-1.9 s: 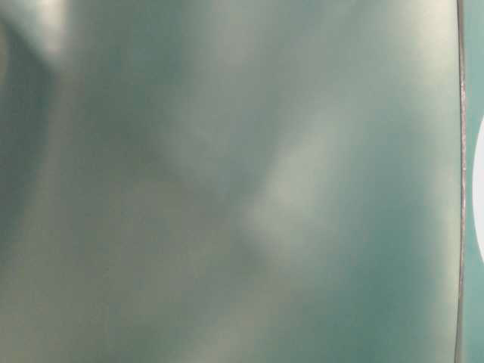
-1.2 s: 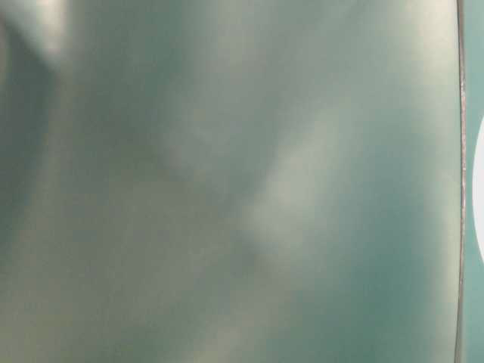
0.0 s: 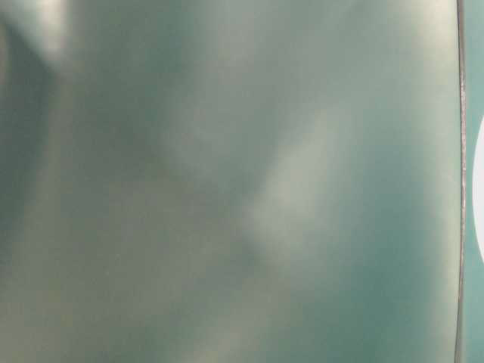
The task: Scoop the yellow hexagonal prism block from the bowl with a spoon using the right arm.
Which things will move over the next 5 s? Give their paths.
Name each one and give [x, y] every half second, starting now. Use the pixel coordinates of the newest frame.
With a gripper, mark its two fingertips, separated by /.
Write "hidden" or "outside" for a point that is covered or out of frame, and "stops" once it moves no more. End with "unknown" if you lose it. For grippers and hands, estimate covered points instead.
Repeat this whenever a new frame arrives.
red spoon: hidden hidden hidden hidden hidden hidden [470, 49] [445, 68] [431, 92] [446, 107] [456, 114]
robot's right gripper: outside outside outside outside outside outside outside [390, 5]/[393, 23] [377, 57]/[380, 70] [414, 93]/[411, 98] [442, 91]/[435, 96]

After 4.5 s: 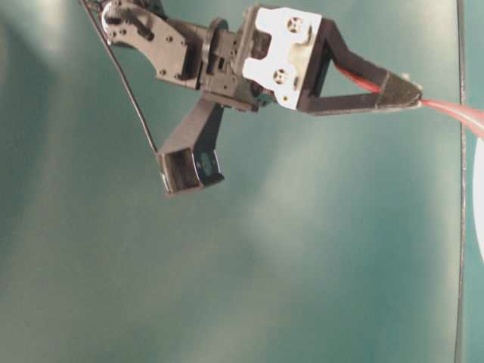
red spoon: [446, 107] [456, 114] [467, 121] [470, 142] [460, 175] [438, 196] [427, 157] [448, 129] [465, 119] [470, 144] [464, 170]
robot's right gripper: [414, 93]/[411, 98] [443, 90]/[436, 96] outside/[475, 105] outside/[477, 163] [471, 196]/[460, 189] [382, 203]/[380, 197] [370, 143]/[371, 144] [432, 107]/[424, 111] [477, 130]/[463, 131] outside/[472, 156] [473, 186]/[459, 180]

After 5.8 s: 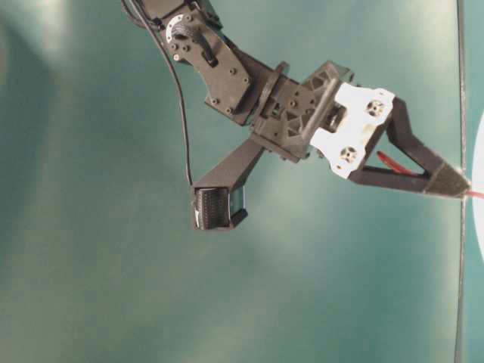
red spoon: [458, 191] [451, 190] [448, 190] [450, 191] [452, 187] [452, 180] [453, 176] [454, 177] [455, 181] [455, 188] [456, 198]
robot's right gripper: [458, 202]/[446, 195] [433, 198]/[424, 190] [428, 194]/[421, 187] [437, 196]/[429, 188] [448, 193]/[438, 185] [435, 180]/[427, 173] [438, 173]/[430, 167] [441, 174]/[433, 168] [452, 180]/[443, 173] [448, 189]/[439, 181] [434, 199]/[426, 189]

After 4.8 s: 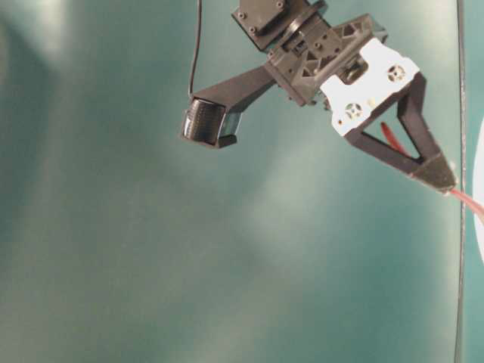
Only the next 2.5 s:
red spoon: [455, 192] [456, 204] [451, 200] [415, 182] [378, 163] [355, 151]
yellow hexagonal block: hidden hidden [476, 268] [428, 240] [380, 211] [351, 193]
robot's right gripper: [443, 193]/[435, 184] [430, 199]/[422, 190] [417, 178]/[411, 172] [375, 142]/[372, 141] [336, 108]/[339, 110] [323, 83]/[327, 88]

